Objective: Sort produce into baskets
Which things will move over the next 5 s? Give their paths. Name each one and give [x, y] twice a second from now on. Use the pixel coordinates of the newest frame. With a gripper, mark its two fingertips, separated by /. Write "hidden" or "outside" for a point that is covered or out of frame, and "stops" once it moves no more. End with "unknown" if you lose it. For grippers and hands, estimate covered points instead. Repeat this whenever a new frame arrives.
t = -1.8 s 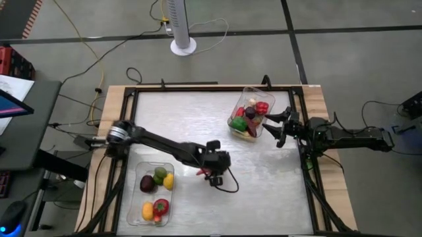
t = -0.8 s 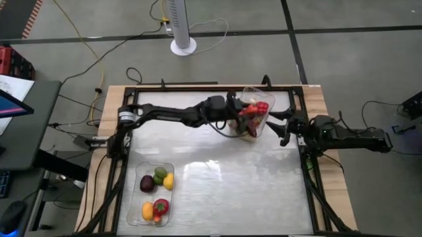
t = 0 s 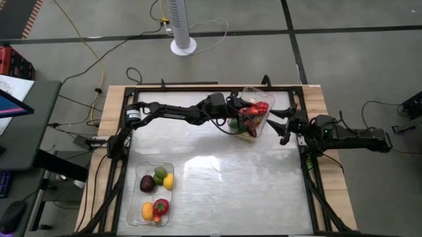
orange carrot: [249, 111] [256, 121] [256, 121] [256, 121] [256, 121] [256, 121] [256, 122] [262, 125] [264, 126] stops
robot's left gripper: [256, 105]/[258, 113] [254, 99]/[256, 112] [224, 102]/[227, 113] [192, 117]/[195, 128] [177, 122]/[180, 132] [169, 121]/[172, 131] [168, 123]/[171, 132] [168, 123]/[171, 132] [168, 124]/[171, 133] [166, 126]/[168, 135] [166, 128]/[168, 137]
robot's right gripper: [267, 120]/[270, 111] [267, 121]/[270, 111] [275, 120]/[278, 111] [271, 124]/[273, 115] [263, 126]/[267, 119] [259, 126]/[265, 119] [252, 133]/[257, 125] [265, 136]/[269, 128] [266, 138]/[270, 129] [268, 139]/[271, 130] [263, 127]/[269, 118]

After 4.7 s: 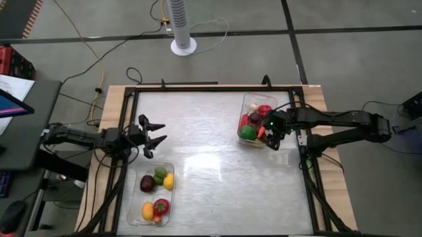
robot's right gripper: [268, 139]/[272, 130] [266, 121]/[271, 113] [267, 125]/[270, 118] [265, 126]/[268, 118] [264, 125]/[268, 117] [260, 128]/[264, 122] stops

